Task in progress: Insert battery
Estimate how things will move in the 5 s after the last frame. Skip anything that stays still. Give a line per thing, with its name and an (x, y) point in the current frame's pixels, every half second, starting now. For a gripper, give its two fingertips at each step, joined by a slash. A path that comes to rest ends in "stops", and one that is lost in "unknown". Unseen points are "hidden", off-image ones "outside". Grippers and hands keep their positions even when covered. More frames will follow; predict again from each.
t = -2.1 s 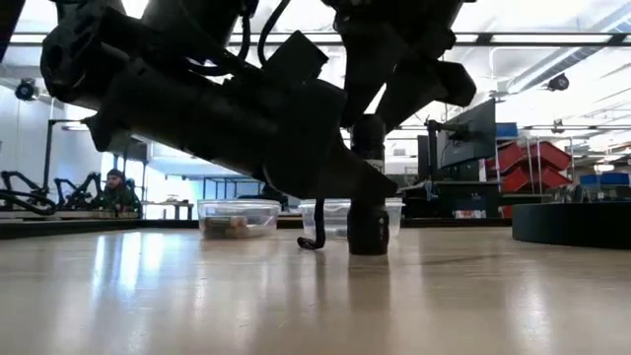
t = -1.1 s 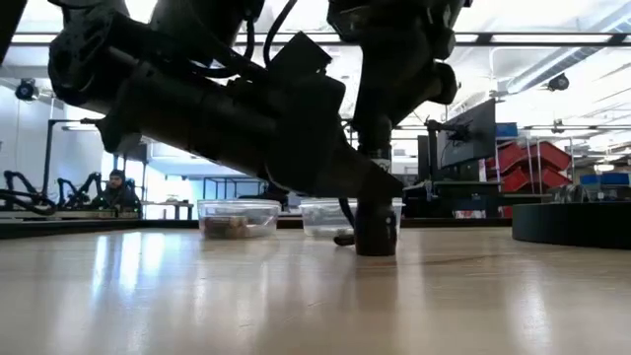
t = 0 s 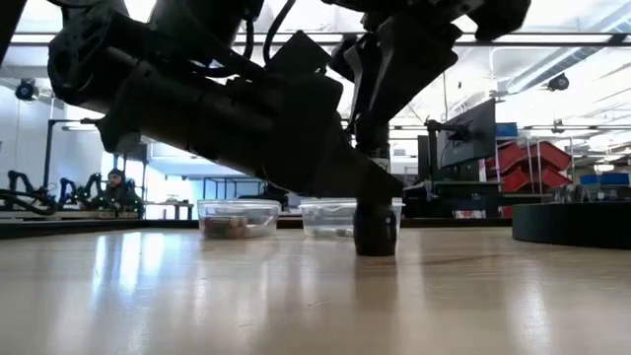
left gripper: (402, 187)/(392, 185) (404, 187)/(394, 185) (405, 187)/(394, 185) (403, 187)/(393, 185) (402, 187)/(392, 185) (402, 187)/(392, 185) (401, 187)/(391, 185) (401, 187)/(391, 185) (394, 197)/(381, 194) (382, 212)/(366, 206) (391, 184)/(379, 183)
right gripper: (377, 136)/(363, 135) (346, 115)/(363, 122) (334, 104)/(370, 120) (347, 109)/(388, 134) (348, 120)/(391, 141) (348, 129)/(386, 140) (357, 134)/(379, 139) (364, 136)/(363, 136) (367, 135)/(350, 131) stops

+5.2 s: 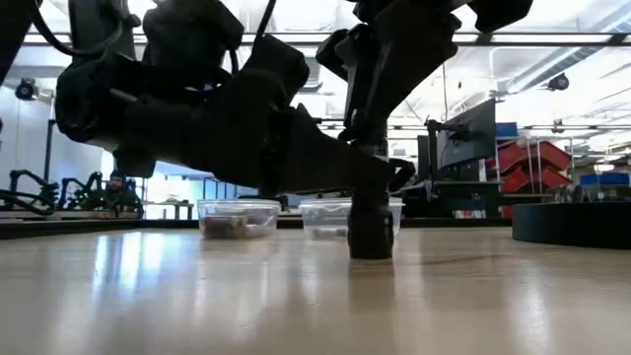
right gripper: (371, 134)/(351, 130) (373, 134)/(363, 132) (344, 107)/(380, 128) (345, 124)/(378, 139) (351, 143)/(372, 151) (359, 149)/(361, 150) (348, 135)/(359, 136) (340, 131)/(372, 139) (343, 135)/(377, 145) (349, 137)/(372, 144) (361, 139)/(359, 141)

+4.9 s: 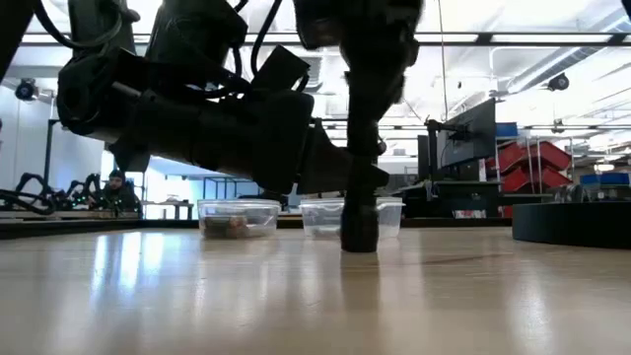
right gripper: (361, 139)/(363, 142) (362, 139)/(342, 137) (355, 120)/(389, 133) (350, 126)/(381, 138) (344, 132)/(373, 142) (350, 137)/(369, 141) (360, 138)/(346, 136) (344, 126)/(359, 131) (343, 127)/(374, 136) (344, 130)/(377, 137) (340, 128)/(371, 133)

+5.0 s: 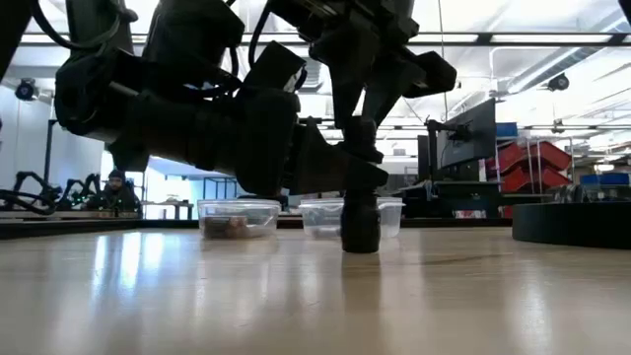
right gripper: (340, 128)/(371, 133) (340, 136)/(353, 132) (349, 120)/(368, 124) (343, 124)/(374, 137) (344, 136)/(374, 142) (351, 140)/(376, 144) (358, 142)/(370, 143) (364, 143)/(361, 141) (374, 138)/(361, 134) (385, 139)/(385, 135) (378, 167)/(377, 161)

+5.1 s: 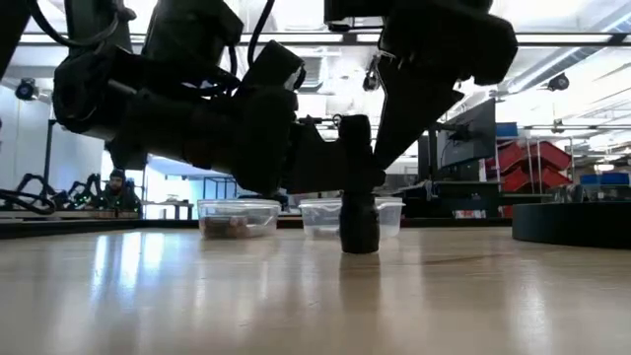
black flashlight with wrist strap: (357, 186) (359, 186) (360, 186) (360, 186) (359, 186) (349, 186) (335, 186) stops
left gripper: (385, 177)/(375, 177) (388, 177)/(378, 177) (388, 177)/(379, 177) (388, 177)/(379, 177) (387, 177)/(377, 177) (377, 179)/(367, 178) (365, 181)/(353, 179) (356, 182)/(344, 180) stops
right gripper: (378, 170)/(376, 164) (388, 160)/(383, 156) (401, 135)/(399, 131) (368, 131)/(376, 130) (347, 135)/(364, 136) (336, 136)/(347, 135) (325, 135)/(325, 133) (317, 130)/(316, 129) (315, 118)/(335, 122) (315, 121)/(337, 123) (316, 123)/(338, 125)

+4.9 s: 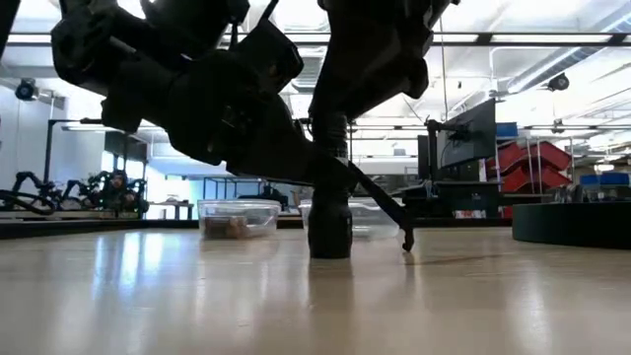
black flashlight with wrist strap: (330, 186) (330, 186) (328, 186) (324, 186) (325, 186) (326, 186) (325, 186) (322, 185) (319, 184) (314, 183) (304, 184)
left gripper: (357, 180)/(345, 178) (357, 180)/(345, 178) (355, 181)/(343, 179) (352, 182)/(340, 180) (352, 183)/(341, 181) (353, 184)/(341, 182) (351, 184)/(340, 182) (349, 183)/(337, 181) (346, 182)/(334, 180) (340, 182)/(328, 180) (331, 183)/(319, 181)
right gripper: (315, 121)/(337, 123) (318, 133)/(343, 134) (318, 133)/(329, 131) (320, 133)/(314, 129) (318, 137)/(320, 135) (315, 140)/(326, 141) (324, 146)/(333, 147) (340, 154)/(342, 153) (356, 163)/(350, 159) (350, 184)/(345, 178) (343, 151)/(339, 147)

